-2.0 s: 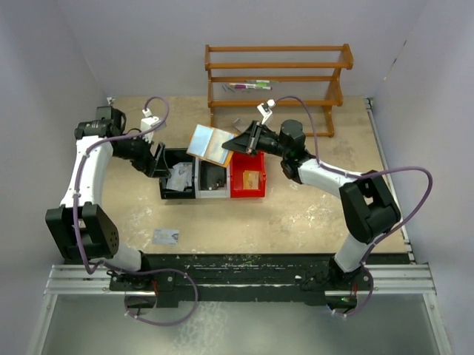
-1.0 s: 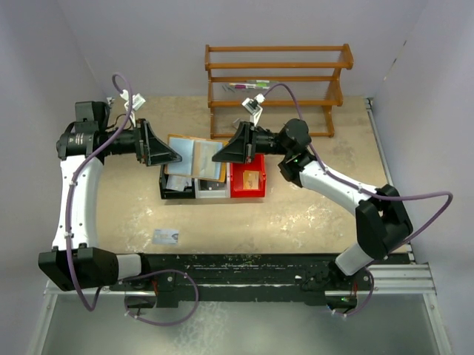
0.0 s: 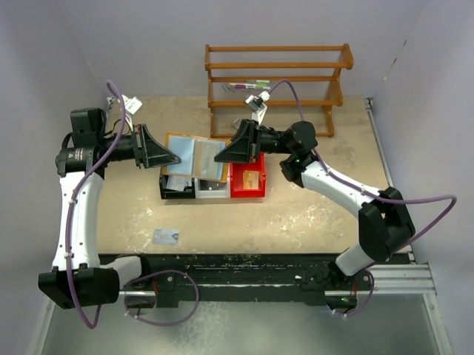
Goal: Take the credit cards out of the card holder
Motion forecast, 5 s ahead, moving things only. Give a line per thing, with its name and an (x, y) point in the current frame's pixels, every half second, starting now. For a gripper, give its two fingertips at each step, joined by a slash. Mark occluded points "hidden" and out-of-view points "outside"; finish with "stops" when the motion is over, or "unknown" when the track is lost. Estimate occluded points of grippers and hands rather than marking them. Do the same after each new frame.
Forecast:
robot's left gripper: (179, 157)/(179, 157) (179, 155)/(179, 155) (179, 152)/(179, 153) (179, 152)/(179, 152) (179, 153)/(179, 153) (179, 154)/(179, 155) (179, 158)/(179, 158) (179, 160)/(179, 160) (173, 157)/(180, 161) (171, 162)/(181, 172) (165, 159)/(178, 166)
robot's right gripper: (215, 157)/(215, 157) (222, 166)/(220, 165) (219, 163)/(218, 162) (211, 160)/(210, 157) (200, 158)/(200, 156) (194, 157)/(195, 155) (190, 160)/(192, 157) (187, 161)/(188, 159) (188, 154)/(188, 154) (206, 156)/(206, 156) (193, 159)/(194, 159)

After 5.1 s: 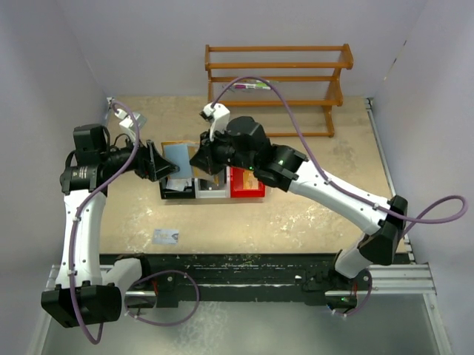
orange card holder with blue sleeves: (190, 160) (193, 156) (193, 152) (194, 161) (197, 170) (209, 161) (196, 144) (192, 142) (191, 146) (190, 147) (190, 158)
gold credit card: (201, 163) (204, 157) (202, 153) (202, 165) (206, 175) (216, 169) (199, 159) (191, 156) (189, 159) (187, 158) (187, 168)
robot's left gripper: (167, 160)/(178, 166) (179, 163)/(179, 163) (177, 159)/(178, 159) (176, 164)/(177, 164) (181, 176)/(182, 176) (177, 157)/(187, 171) (185, 149)/(189, 152) (187, 156)/(187, 159) (188, 168)/(188, 168) (184, 167)/(184, 167) (183, 177)/(184, 177)
robot's right gripper: (192, 158)/(193, 158) (195, 160)/(197, 157) (206, 155)/(207, 151) (197, 150)/(198, 141) (180, 168)/(178, 164) (195, 144)/(195, 144) (200, 118)/(200, 118) (197, 119)/(197, 119) (200, 127)/(200, 127) (200, 143)/(199, 141) (199, 149)/(199, 147)

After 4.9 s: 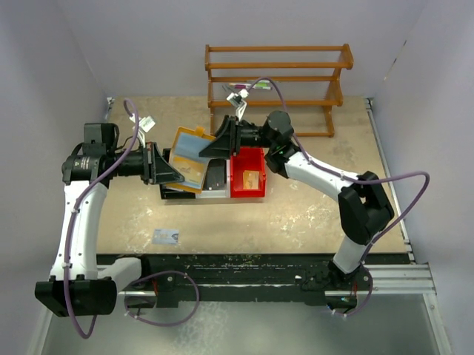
orange card holder with blue sleeves: (190, 160) (191, 150) (193, 145) (187, 146) (180, 145) (181, 147) (186, 152) (190, 153) (189, 150) (186, 159) (191, 166)
gold credit card: (187, 170) (186, 160) (193, 148) (196, 143) (186, 145) (177, 153) (179, 160) (182, 159) (180, 156) (178, 163) (182, 168)
robot's left gripper: (183, 176)/(183, 176) (181, 174)/(187, 177) (185, 164)/(185, 165) (184, 164)/(182, 168) (184, 166)/(182, 171) (184, 165)/(183, 167) (183, 166)/(183, 167) (183, 166)/(183, 166) (180, 160)/(180, 161) (179, 170)/(179, 171) (182, 174)/(183, 174)
robot's right gripper: (200, 152)/(199, 149) (200, 142)/(200, 142) (213, 139)/(213, 139) (214, 139)/(214, 139) (200, 140)/(200, 140) (201, 141)/(201, 141) (207, 146)/(207, 146) (210, 145)/(211, 146) (232, 119)/(240, 122) (192, 143)/(197, 140) (192, 156)/(193, 154)

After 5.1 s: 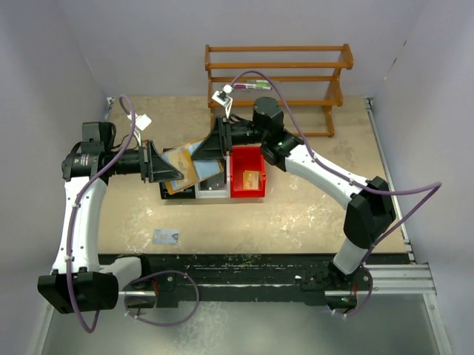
orange card holder with blue sleeves: (191, 166) (193, 169) (193, 170) (191, 171) (181, 164) (174, 161) (174, 161) (177, 159) (181, 158) stops
gold credit card: (183, 169) (184, 171) (184, 172) (196, 162) (228, 152) (250, 159) (251, 171) stops
robot's left gripper: (182, 174)/(183, 174) (183, 175)/(184, 176) (183, 176)/(183, 176) (182, 177)/(182, 177) (174, 174)/(175, 174) (163, 170)/(164, 171) (164, 167)/(165, 168) (168, 168)/(169, 169) (171, 167)/(171, 168) (173, 168)/(174, 169) (175, 169)/(175, 169)
robot's right gripper: (192, 156)/(193, 155) (187, 158)/(187, 158) (189, 161)/(189, 161) (203, 154)/(203, 154) (236, 133)/(236, 133) (260, 158)/(260, 158) (251, 165)/(251, 165) (252, 163)/(254, 163) (248, 147)/(265, 146) (224, 136)/(238, 129) (196, 159)/(202, 150)

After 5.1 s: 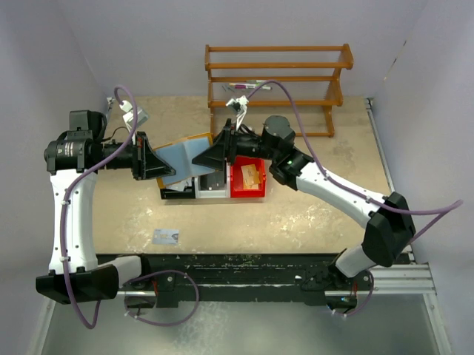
orange card holder with blue sleeves: (184, 160) (190, 160) (194, 160) (196, 159) (194, 158) (189, 159) (183, 160) (187, 173) (223, 213) (236, 234) (237, 235)
robot's left gripper: (175, 169)/(175, 169) (176, 169)/(179, 177) (180, 171)/(180, 179) (180, 173)/(180, 174) (178, 171)/(178, 172) (178, 175)/(178, 175) (177, 174)/(177, 174) (173, 174)/(178, 182) (149, 175)/(167, 189) (134, 165)/(157, 177) (126, 150)/(152, 157)
robot's right gripper: (193, 159)/(197, 152) (194, 157)/(194, 157) (202, 156)/(202, 155) (204, 157)/(204, 157) (197, 164)/(199, 153) (184, 169)/(190, 159) (181, 162)/(182, 160) (187, 172)/(189, 170) (226, 210)/(227, 209) (244, 212)/(263, 206) (310, 159)/(330, 170)

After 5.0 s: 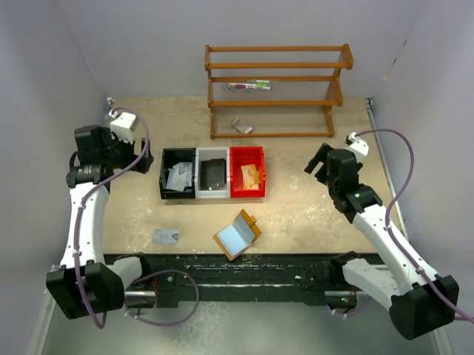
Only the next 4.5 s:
robot's left gripper: (127, 150)/(152, 158) (137, 174)/(160, 178) (140, 187)/(163, 189) (135, 185)/(159, 187) (133, 189)/(158, 191) (134, 189)/(159, 191) stops
robot's right gripper: (311, 160)/(332, 171) (332, 166)/(353, 182) (343, 174)/(364, 191) (344, 173)/(369, 186) (337, 181)/(363, 191) (325, 180)/(353, 185) (320, 184)/(347, 187) (325, 179)/(353, 184) (326, 183)/(353, 188) (322, 184)/(349, 186)

